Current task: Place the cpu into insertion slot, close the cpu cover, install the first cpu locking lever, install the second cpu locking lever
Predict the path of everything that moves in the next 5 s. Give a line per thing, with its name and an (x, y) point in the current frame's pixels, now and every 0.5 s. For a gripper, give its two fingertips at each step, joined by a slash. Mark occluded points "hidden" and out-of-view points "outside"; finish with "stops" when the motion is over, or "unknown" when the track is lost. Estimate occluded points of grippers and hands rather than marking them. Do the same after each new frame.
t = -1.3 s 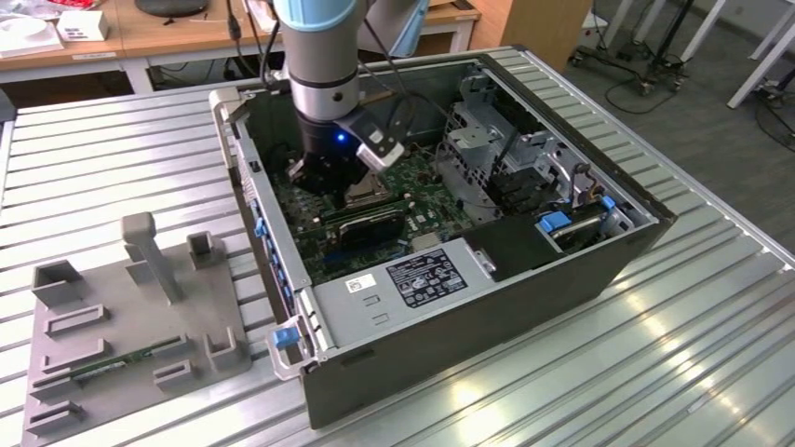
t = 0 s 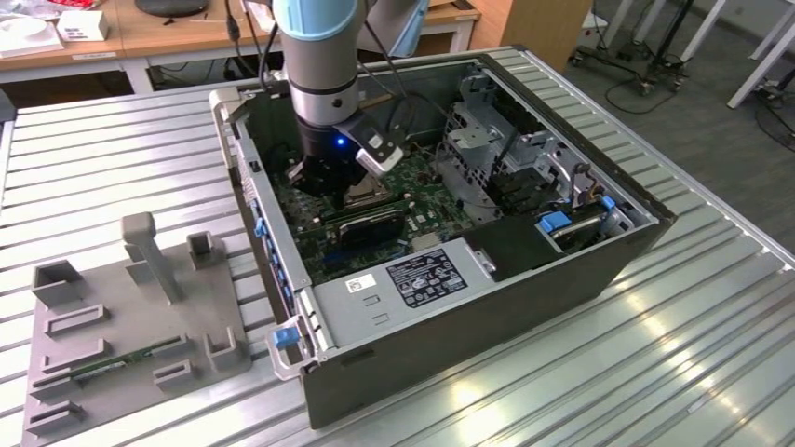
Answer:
gripper: (338, 205)/(337, 205) (337, 206)/(337, 206) (337, 206)/(336, 206) (337, 205)/(336, 205) (337, 205)/(336, 205) (337, 205)/(336, 206) (337, 204)/(336, 204) (337, 198)/(336, 198) (337, 190)/(337, 191) (337, 183)/(336, 183) (337, 179)/(337, 179)

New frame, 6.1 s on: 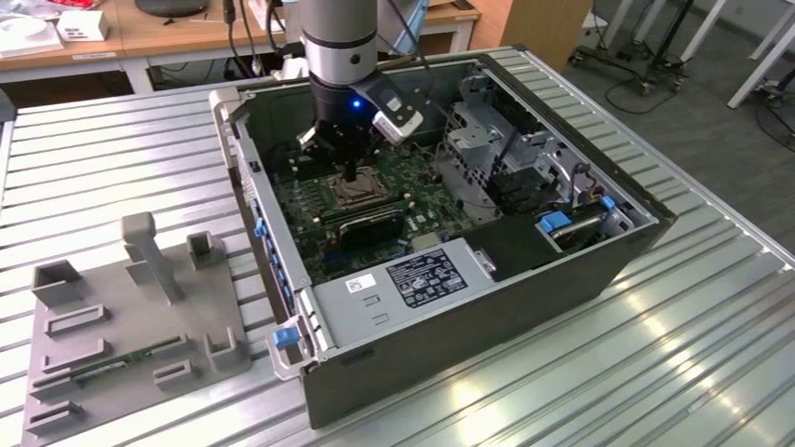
gripper: (350, 177)/(349, 177) (353, 181)/(353, 181) (354, 186)/(354, 186) (354, 187)/(354, 187) (351, 189)/(351, 189) (351, 189)/(350, 189) (351, 191)/(350, 191) (351, 195)/(350, 196) (350, 200)/(349, 200) stops

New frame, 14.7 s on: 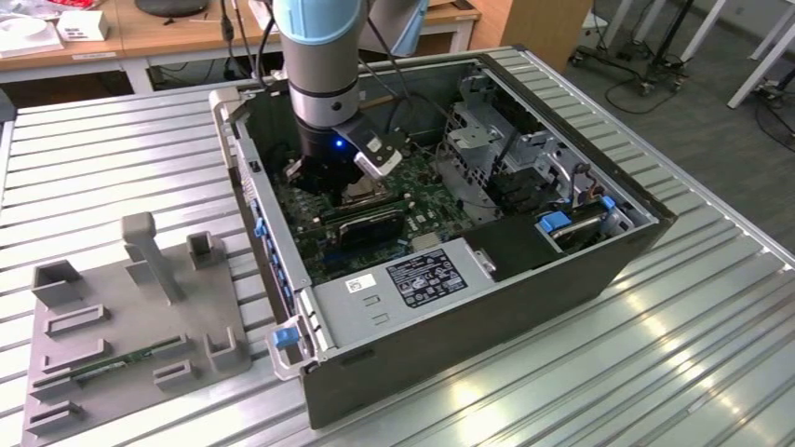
gripper: (336, 202)/(335, 202) (335, 203)/(335, 203) (335, 203)/(335, 203) (335, 204)/(334, 204) (335, 206)/(335, 206) (336, 209)/(336, 209) (336, 209)/(335, 209) (336, 205)/(335, 205) (335, 197)/(335, 197) (335, 187)/(335, 187) (342, 185)/(342, 185)

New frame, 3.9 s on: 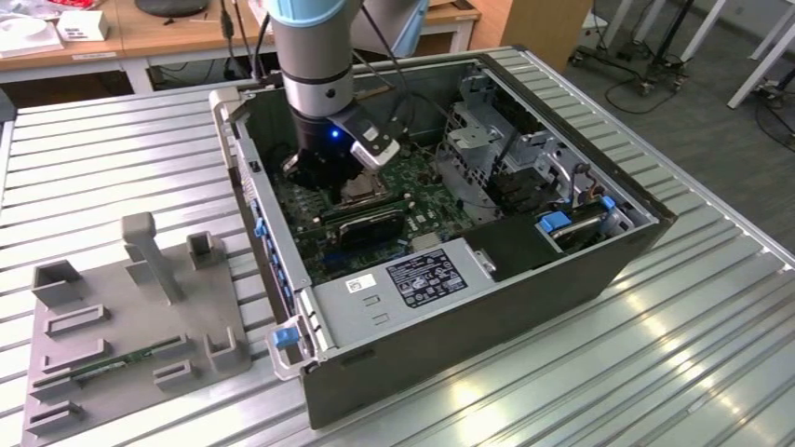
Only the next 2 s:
gripper: (335, 199)/(335, 199) (335, 189)/(335, 189) (339, 185)/(339, 186) (353, 182)/(353, 182) (366, 179)/(366, 179)

